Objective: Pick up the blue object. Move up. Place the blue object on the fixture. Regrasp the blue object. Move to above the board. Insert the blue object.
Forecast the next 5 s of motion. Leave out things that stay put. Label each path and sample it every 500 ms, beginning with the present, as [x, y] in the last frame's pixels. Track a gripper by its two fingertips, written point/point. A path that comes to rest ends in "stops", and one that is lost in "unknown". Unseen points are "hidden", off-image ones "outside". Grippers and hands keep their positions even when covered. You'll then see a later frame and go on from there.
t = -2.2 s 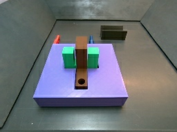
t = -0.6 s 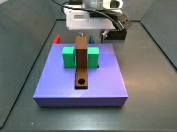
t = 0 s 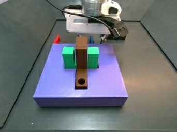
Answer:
blue peg: [92, 41] [90, 41] [90, 40] [89, 40] [87, 39] [90, 33] [92, 27] [102, 24] [108, 23] [111, 24] [113, 27]
gripper: [101, 46]/[83, 46] [96, 48]/[85, 47] [94, 48]/[86, 47] [92, 47]/[84, 47] [91, 47]/[83, 47] [91, 38]/[82, 38] [97, 31]/[89, 31] [107, 25]/[99, 26] [112, 23]/[104, 23] [116, 25]/[108, 25] [118, 28]/[110, 27]

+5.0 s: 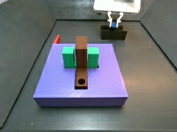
gripper: [118, 28]/[110, 27] [119, 29]/[111, 28] [123, 23]/[105, 21] [128, 7]/[107, 6] [136, 6]/[115, 6] [136, 4]/[116, 5] [132, 8]/[113, 10] [128, 11]/[109, 14] [127, 15]/[108, 18] [127, 23]/[109, 24] [125, 28]/[108, 28]

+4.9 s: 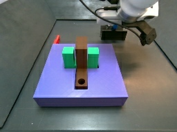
blue peg: [114, 28] [114, 28] [115, 28] [115, 28] [114, 28] [118, 11] hidden hidden hidden hidden hidden
gripper: [125, 27]/[108, 28] [124, 29]/[107, 29] [120, 28]/[112, 28] [119, 29]/[111, 29] [118, 28]/[110, 28] [121, 12]/[113, 12] outside outside outside outside outside

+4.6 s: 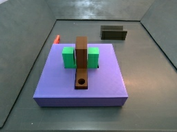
blue peg: hidden hidden hidden [72, 46] [78, 51] [83, 56] [84, 60] [82, 63] [82, 67] [83, 70] [82, 72]
gripper: outside outside [89, 10]/[67, 8] [82, 43]/[62, 43] [83, 51]/[63, 53] [92, 54]/[73, 55] [92, 56]/[74, 56] [91, 60]/[73, 60] [89, 65]/[72, 65] [91, 69]/[75, 70] [90, 72]/[74, 72]

